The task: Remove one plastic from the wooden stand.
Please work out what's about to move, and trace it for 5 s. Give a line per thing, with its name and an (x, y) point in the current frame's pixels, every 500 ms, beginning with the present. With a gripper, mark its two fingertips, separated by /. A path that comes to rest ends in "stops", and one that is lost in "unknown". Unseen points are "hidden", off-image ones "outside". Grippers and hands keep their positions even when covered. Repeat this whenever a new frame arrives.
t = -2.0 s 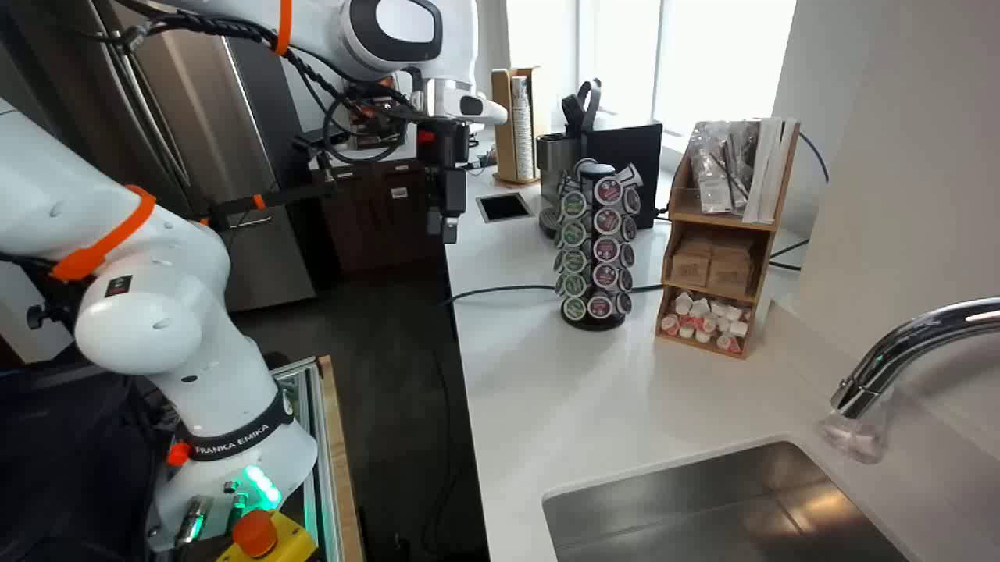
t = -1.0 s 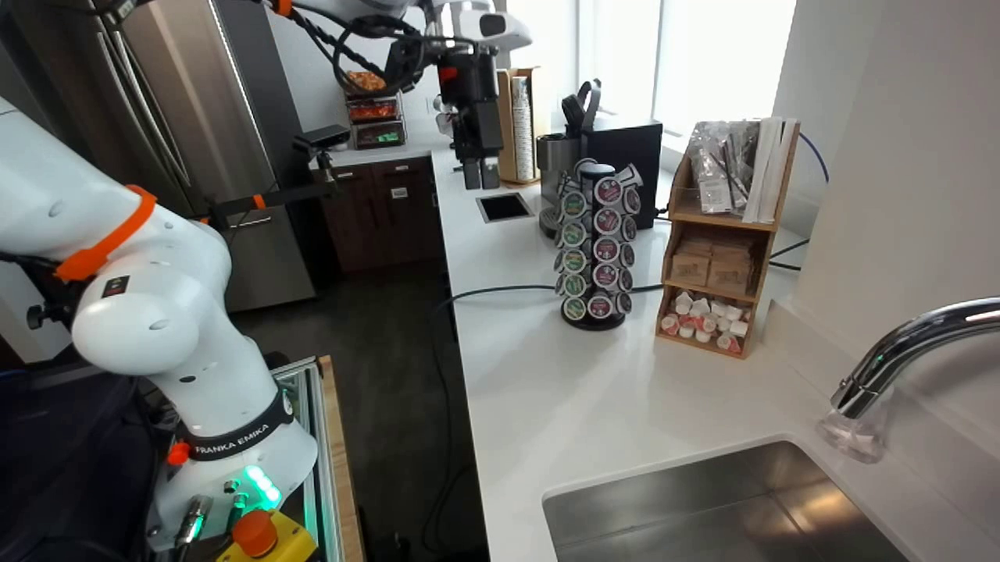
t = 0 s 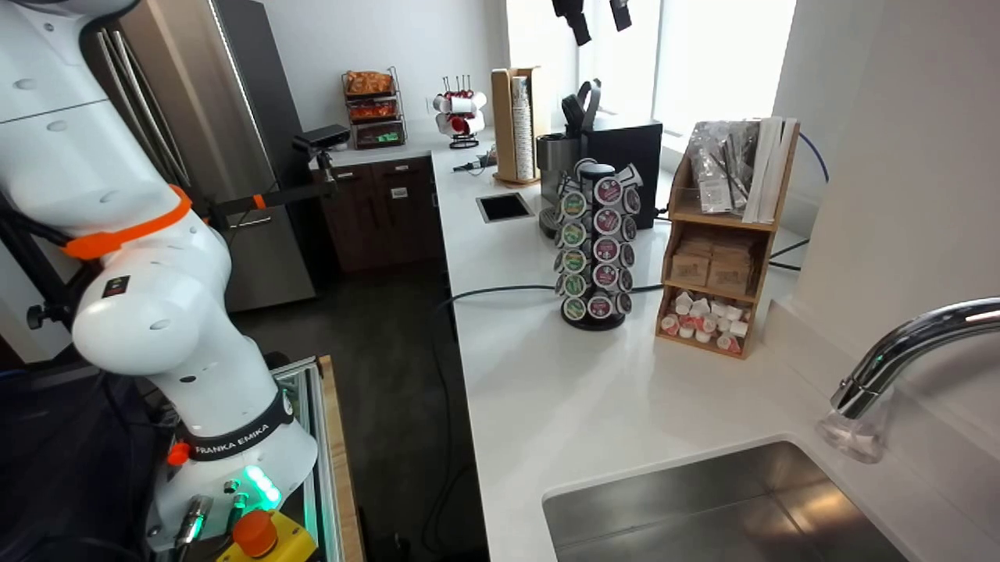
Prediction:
gripper: (626, 28)/(588, 43) (654, 34)/(615, 45) (685, 81)/(644, 82) (698, 121)/(658, 120) (701, 129)/(666, 129) (704, 138)/(682, 138) (698, 136)/(697, 137) (699, 128)/(698, 128) (706, 111)/(706, 111) (711, 100)/(710, 100) (711, 110)/(711, 110)

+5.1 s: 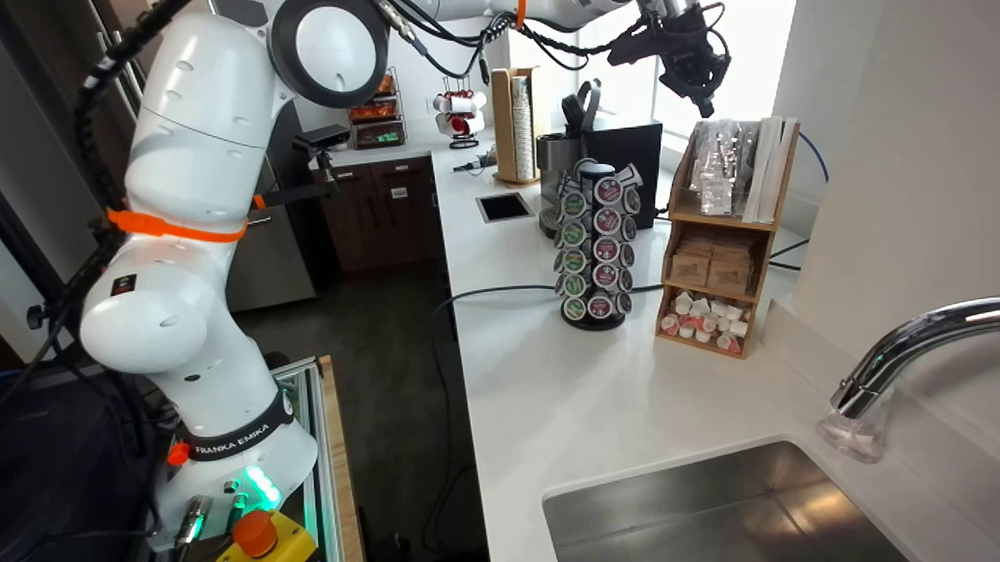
gripper: (711, 116)/(710, 116) (722, 111)/(703, 113) (750, 73)/(711, 78) (740, 95)/(710, 90) (732, 107)/(708, 100) (717, 132)/(709, 117) (728, 130)/(725, 112) (734, 127)/(730, 106) (733, 136)/(730, 115) (744, 139)/(740, 116) (746, 134)/(741, 110)

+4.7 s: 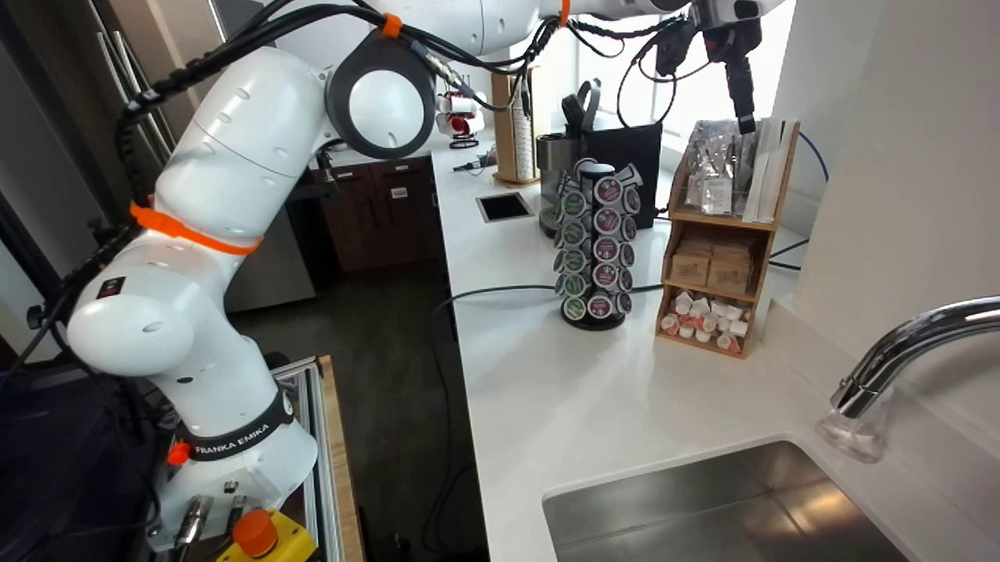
clear plastic cutlery packet: (717, 169) (718, 170) (719, 171) (719, 170) (717, 163) (699, 134) (659, 115) (621, 163) (597, 245) (575, 299) (558, 344)
gripper: (750, 132)/(745, 107) (745, 140)/(740, 115) (737, 152)/(734, 129) (735, 142)/(734, 128) (737, 120)/(737, 120) (724, 79)/(724, 79) (677, 44)/(677, 43) (639, 104)/(639, 104) (607, 236)/(608, 236) (561, 312)/(562, 312) (560, 321)/(560, 321)

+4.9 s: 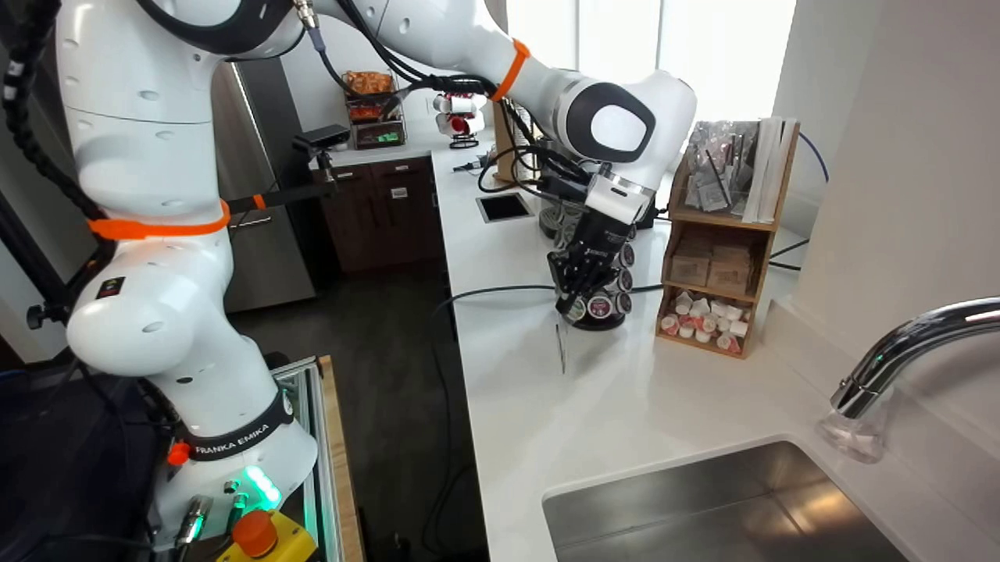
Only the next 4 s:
clear plastic cutlery packet: (559, 339) (555, 360) (551, 381) (557, 395) (584, 395) (616, 395) stops
gripper: (562, 313)/(562, 313) (548, 357)/(549, 357) (552, 394)/(552, 395) (576, 406)/(577, 406) (627, 392)/(627, 392) (655, 369)/(671, 366) (631, 339)/(670, 327) (552, 294)/(595, 291) (469, 162)/(512, 178)

